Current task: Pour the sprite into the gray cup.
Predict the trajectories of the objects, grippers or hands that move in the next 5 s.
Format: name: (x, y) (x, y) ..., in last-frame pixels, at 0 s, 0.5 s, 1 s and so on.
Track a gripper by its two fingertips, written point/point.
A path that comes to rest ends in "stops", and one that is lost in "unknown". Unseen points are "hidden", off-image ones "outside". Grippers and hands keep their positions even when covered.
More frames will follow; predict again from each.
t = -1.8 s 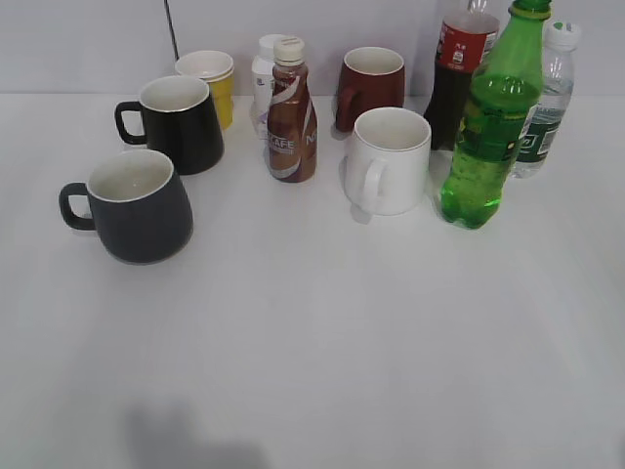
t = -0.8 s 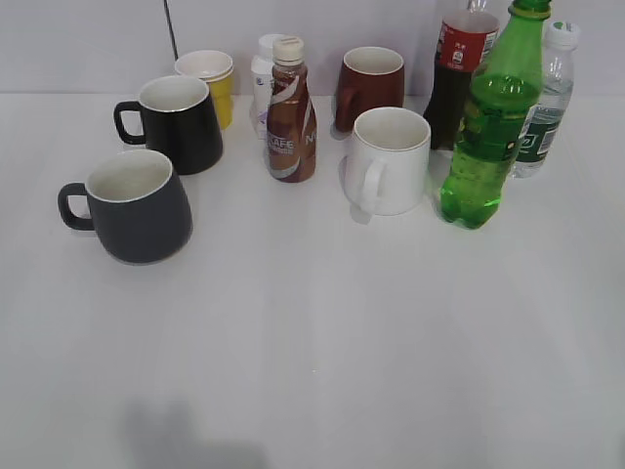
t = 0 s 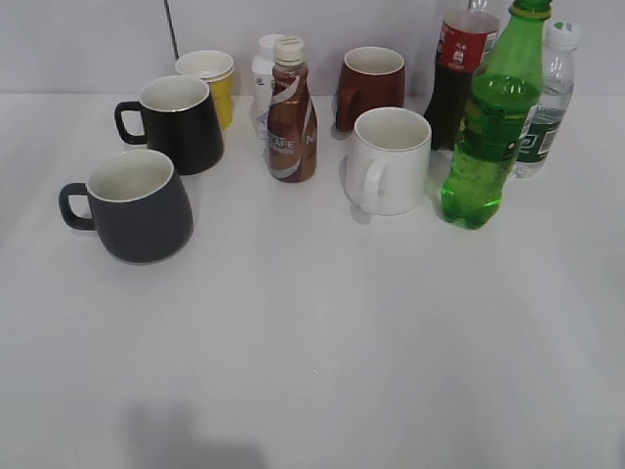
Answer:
gray mug: (135, 206) (135, 206) (135, 206) (137, 207) (139, 207) (128, 181) (121, 174) (119, 174) (141, 180) (173, 191) (217, 215)
green Sprite bottle: (493, 119) (493, 119) (493, 119) (493, 119) (493, 119) (493, 119) (493, 119) (493, 119) (494, 119) (487, 117) (459, 108)
robot's left gripper: outside outside/(5, 169) (26, 209)/(62, 218) (62, 188)/(93, 195) (97, 187)/(102, 188) (86, 149)/(91, 151) (76, 135)/(81, 137) (76, 138)/(81, 140) (90, 139)/(95, 141) (125, 138)/(130, 140) (177, 161)/(181, 165)
robot's right gripper: outside outside outside outside outside outside outside (503, 163)/(556, 154) (475, 135)/(542, 126) (453, 123)/(491, 121) (421, 94)/(457, 59)

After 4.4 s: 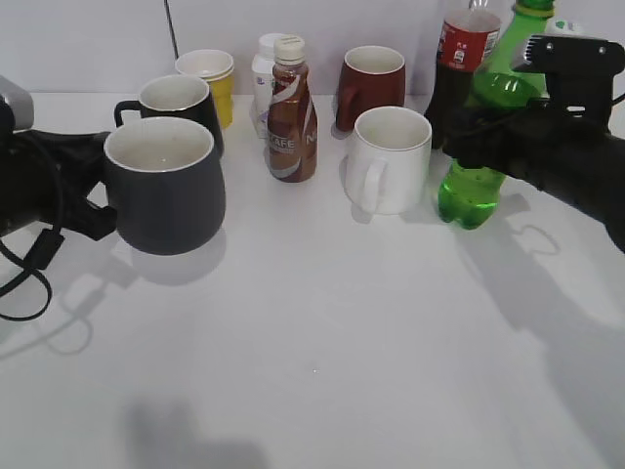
gray mug: (161, 185) (205, 208) (249, 231) (282, 248) (284, 248) (284, 249) (284, 250) (283, 252) (287, 245) (209, 164) (147, 143)
green Sprite bottle: (495, 119) (467, 111) (439, 102) (416, 92) (410, 81) (407, 75) (405, 71) (405, 70) (413, 78) (464, 71) (506, 81)
robot's left gripper: (121, 142)/(125, 145) (152, 151)/(157, 154) (204, 149)/(208, 153) (247, 171)/(251, 176) (248, 172)/(253, 177) (248, 172)/(253, 177) (249, 172)/(253, 177) (248, 173)/(253, 178) (251, 166)/(255, 171) (216, 135)/(220, 139) (75, 100)/(80, 101)
robot's right gripper: (451, 118)/(501, 118) (446, 102)/(486, 81) (384, 104)/(403, 50) (390, 104)/(393, 45) (386, 80)/(383, 21) (390, 68)/(384, 9) (391, 61)/(384, 1) (391, 59)/(384, 0) (390, 76)/(390, 16) (379, 76)/(416, 37) (472, 69)/(516, 58)

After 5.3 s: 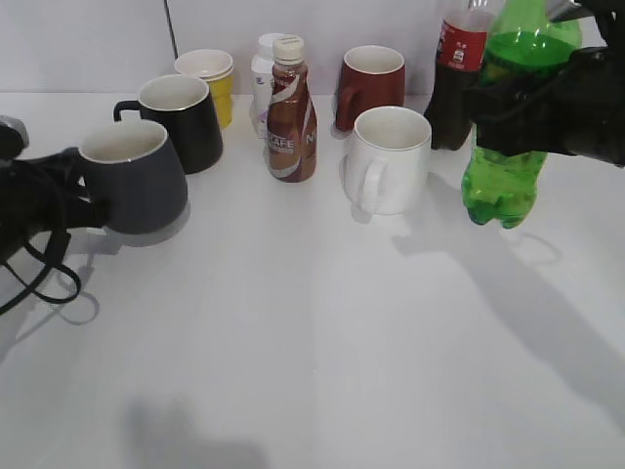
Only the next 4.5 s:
gray mug: (131, 177) (140, 196) stops
green Sprite bottle: (520, 101) (520, 99) (520, 111) (520, 124) (520, 136) stops
robot's left gripper: (77, 150)/(82, 151) (88, 174)/(97, 176) (62, 176)/(83, 180) (30, 157)/(53, 161) (21, 143)/(46, 147) (13, 133)/(38, 138) outside outside stops
robot's right gripper: (472, 88)/(516, 77) (472, 87)/(516, 76) (479, 69)/(523, 60) (497, 131)/(538, 127) (473, 140)/(525, 129) (485, 94)/(545, 82) outside outside stops

